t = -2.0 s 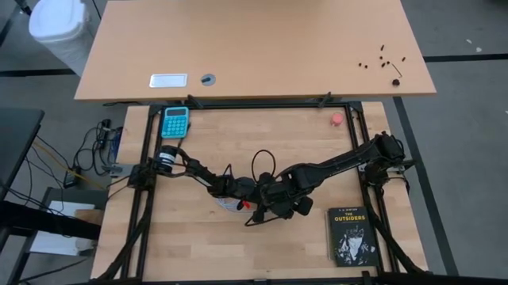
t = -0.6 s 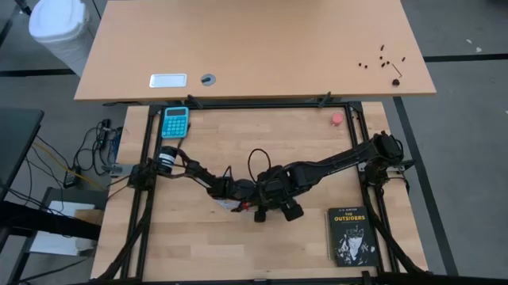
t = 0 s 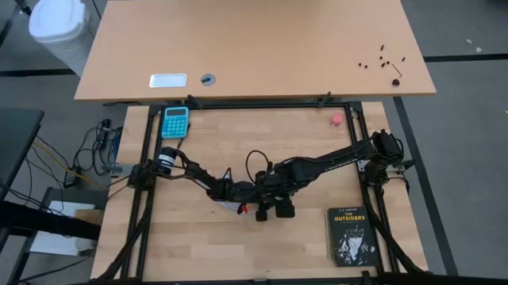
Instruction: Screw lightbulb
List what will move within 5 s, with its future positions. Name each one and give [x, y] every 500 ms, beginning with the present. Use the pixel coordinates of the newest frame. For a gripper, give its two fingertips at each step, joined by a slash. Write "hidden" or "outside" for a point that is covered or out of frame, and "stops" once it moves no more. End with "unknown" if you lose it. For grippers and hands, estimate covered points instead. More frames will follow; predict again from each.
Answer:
robot's right gripper: [279, 205]/[278, 191] [276, 201]/[280, 188] [275, 195]/[283, 183] [274, 191]/[284, 181] [273, 195]/[281, 180] [275, 200]/[280, 183] [278, 202]/[279, 183] [281, 203]/[279, 184] [287, 201]/[278, 184] [286, 199]/[272, 185] [289, 200]/[270, 194]

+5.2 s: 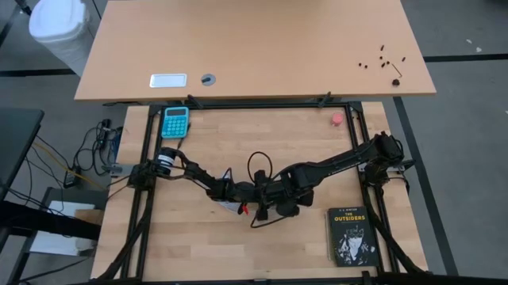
robot's right gripper: [288, 199]/[270, 195] [288, 197]/[271, 197] [288, 194]/[271, 197] [289, 194]/[273, 196] [288, 196]/[271, 197] [287, 197]/[273, 197] [287, 198]/[273, 197] [286, 201]/[273, 198] [285, 204]/[272, 198] [282, 205]/[271, 196] [277, 204]/[269, 192]

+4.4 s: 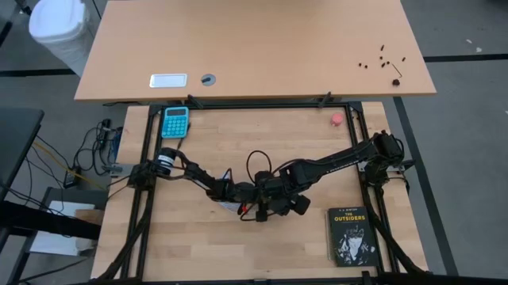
robot's right gripper: [283, 205]/[271, 197] [279, 204]/[270, 192] [275, 202]/[272, 188] [272, 199]/[276, 186] [270, 195]/[280, 186] [270, 197]/[282, 191] [269, 194]/[282, 190] [269, 194]/[284, 187] [271, 195]/[284, 184] [272, 200]/[278, 183] [277, 201]/[275, 183]

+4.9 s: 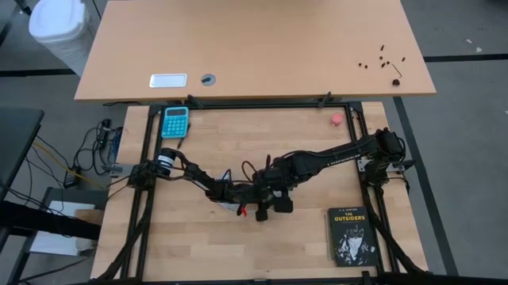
robot's right gripper: [276, 201]/[276, 183] [281, 203]/[271, 186] [282, 199]/[268, 185] [283, 197]/[267, 186] [283, 197]/[267, 186] [283, 197]/[267, 187] [284, 197]/[270, 189] [284, 195]/[270, 188] [284, 195]/[271, 188] [283, 197]/[271, 188] [281, 199]/[273, 186]

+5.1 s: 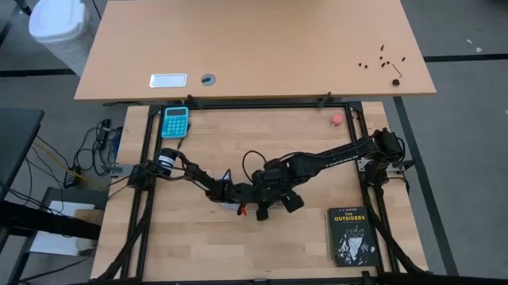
robot's right gripper: [281, 199]/[274, 186] [276, 200]/[275, 185] [271, 197]/[278, 185] [269, 191]/[280, 184] [268, 189]/[282, 186] [269, 186]/[283, 184] [269, 188]/[284, 184] [270, 189]/[286, 184] [272, 193]/[287, 186] [273, 197]/[287, 188] [275, 198]/[285, 184]

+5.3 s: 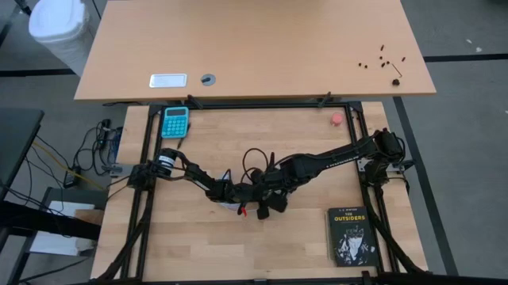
robot's right gripper: [276, 199]/[283, 183] [280, 200]/[280, 182] [284, 199]/[277, 183] [284, 195]/[273, 182] [285, 192]/[271, 180] [285, 196]/[269, 188] stops

